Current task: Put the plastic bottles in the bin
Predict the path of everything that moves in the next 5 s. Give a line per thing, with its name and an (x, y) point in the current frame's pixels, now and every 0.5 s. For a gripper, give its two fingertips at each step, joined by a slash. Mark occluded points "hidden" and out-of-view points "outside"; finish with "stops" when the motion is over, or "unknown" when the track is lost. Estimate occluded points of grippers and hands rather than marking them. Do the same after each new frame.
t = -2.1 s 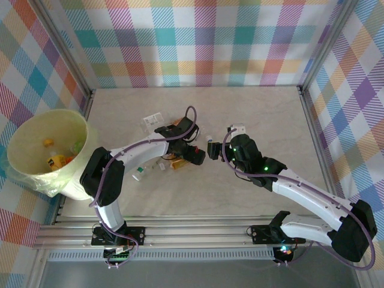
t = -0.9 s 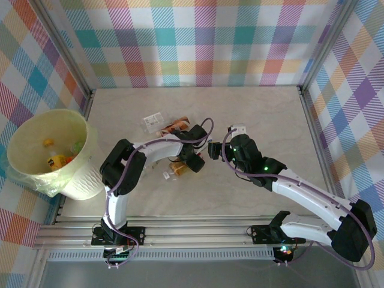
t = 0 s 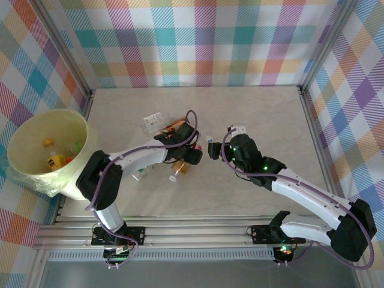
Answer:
amber tea bottle with white cap: (185, 162) (167, 139) (136, 118) (101, 118) (66, 125) (58, 126) (67, 135) (71, 147) stops
robot's left gripper: (184, 151)/(196, 156) (163, 128)/(178, 130) (125, 106)/(143, 105) (70, 94)/(92, 90) (29, 121)/(47, 109) (48, 125)/(59, 112) (52, 126)/(65, 107) (53, 122)/(68, 101) (97, 108)/(116, 96) (142, 119)/(166, 118) (146, 139)/(169, 139)
robot's right gripper: (213, 143)/(235, 141) (200, 151)/(218, 143) (196, 151)/(214, 143) (195, 149)/(214, 142) (196, 149)/(215, 141) (197, 148)/(215, 141) (197, 148)/(215, 141) (197, 147)/(216, 140) (200, 146)/(220, 140) (206, 148)/(226, 144) (207, 146)/(227, 143)

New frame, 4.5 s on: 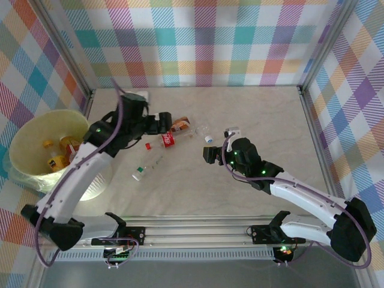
clear bottle with green neck band: (149, 165) (149, 165) (149, 166) (151, 168) (154, 172) (155, 172) (155, 173) (155, 173) (155, 172) (152, 164) (140, 135)
robot's left gripper: (141, 119)/(166, 118) (146, 138)/(169, 138) (141, 155)/(163, 154) (149, 159)/(170, 159) (156, 162)/(176, 166) (150, 167)/(170, 158) (148, 181)/(155, 160) (152, 181)/(157, 162) (152, 180)/(157, 168) (154, 168)/(160, 158) (143, 138)/(153, 131)

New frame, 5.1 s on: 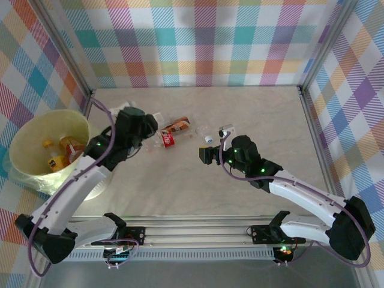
clear bottle with green neck band: (137, 128) hidden hidden hidden (62, 163) hidden (62, 163) stops
clear square bottle with white label: (156, 122) (156, 122) (156, 122) (156, 122) (156, 122) (156, 122) (156, 122) (156, 122) (156, 122) (156, 122) (153, 129)
robot's left gripper: (138, 127)/(150, 121) (78, 112)/(93, 105) (37, 136)/(50, 125) (15, 154)/(28, 142) (11, 154)/(34, 131) (56, 128)/(77, 108) (128, 108)/(148, 99) (163, 109)/(184, 103) (161, 105)/(181, 100) (151, 113)/(169, 105) (144, 126)/(161, 117)
robot's right gripper: (201, 148)/(220, 141) (200, 147)/(219, 140) (200, 147)/(219, 140) (197, 144)/(216, 136) (196, 144)/(215, 137) (197, 144)/(216, 138) (205, 145)/(225, 141) (209, 148)/(230, 146) (213, 148)/(234, 146) (215, 150)/(236, 149) (216, 151)/(237, 149)

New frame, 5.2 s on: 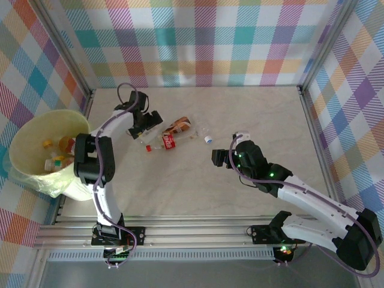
clear square bottle with white label: (151, 132) (150, 142) (147, 143) (146, 143) (145, 140) (145, 132) (145, 123) (142, 111) (118, 91) (68, 94) (46, 122)
cola bottle with red cap: (170, 141) (175, 151) (179, 160) (182, 166) (185, 171) (185, 171) (184, 170) (184, 170) (186, 173) stops
robot's left gripper: (140, 133)/(157, 122) (149, 147)/(165, 135) (133, 135)/(155, 133) (133, 136)/(153, 137) (137, 140)/(154, 142) (136, 139)/(152, 141) (136, 131)/(152, 130) (138, 120)/(153, 117) (109, 98)/(128, 94) (55, 107)/(76, 94) (25, 137)/(43, 119)
robot's right gripper: (216, 151)/(237, 149) (206, 152)/(226, 150) (198, 152)/(215, 154) (192, 159)/(207, 170) (191, 157)/(205, 170) (192, 155)/(206, 168) (197, 158)/(212, 170) (199, 159)/(215, 171) (197, 156)/(213, 167) (196, 158)/(212, 168) (193, 158)/(209, 168)

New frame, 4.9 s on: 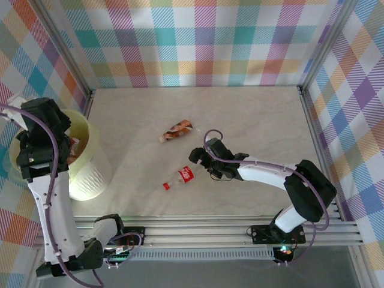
clear square bottle with white label: (46, 119) (49, 133) (52, 146) (55, 158) stops
cola bottle with red cap: (187, 174) (187, 174) (187, 174) (187, 173) (188, 173) (193, 172) (204, 174) (210, 169) (207, 156) (201, 146) (196, 138)
robot's left gripper: (30, 131)/(48, 114) (24, 157)/(39, 136) (22, 163)/(41, 137) (59, 134)/(74, 114) (100, 126)/(108, 113) (143, 132)/(154, 123) (175, 134)/(190, 129) (185, 147)/(199, 147) (195, 150)/(203, 155) (198, 149)/(203, 153) (199, 145)/(204, 147)
robot's right gripper: (193, 157)/(209, 168) (193, 157)/(209, 168) (191, 159)/(208, 169) (191, 156)/(207, 167) (195, 155)/(209, 165) (197, 154)/(206, 159) (206, 153)/(215, 156) (213, 145)/(222, 148) (208, 133)/(215, 134) (199, 121)/(205, 122) (196, 119)/(206, 121)

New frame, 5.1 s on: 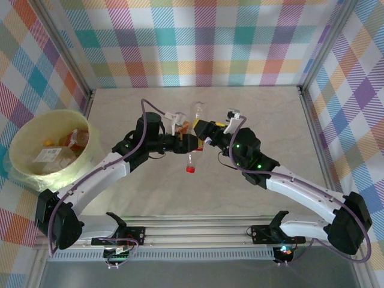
cola bottle with red cap: (195, 136) (158, 115) (106, 113) (54, 111) (34, 118) (44, 129) (57, 136) stops
robot's left gripper: (195, 141)/(201, 142) (155, 121)/(167, 120) (90, 102)/(106, 98) (34, 119)/(49, 110) (33, 147)/(47, 136) (36, 150)/(57, 134) (43, 146)/(68, 126) (63, 144)/(84, 126) (61, 138)/(84, 119) (116, 128)/(127, 117) (162, 138)/(176, 132)
robot's right gripper: (197, 120)/(210, 122) (215, 128)/(236, 132) (217, 130)/(238, 134) (218, 131)/(239, 135) (214, 133)/(237, 135) (213, 134)/(235, 136) (210, 133)/(232, 135) (210, 134)/(232, 135) (208, 135)/(230, 137) (212, 129)/(231, 135) (203, 130)/(222, 128)

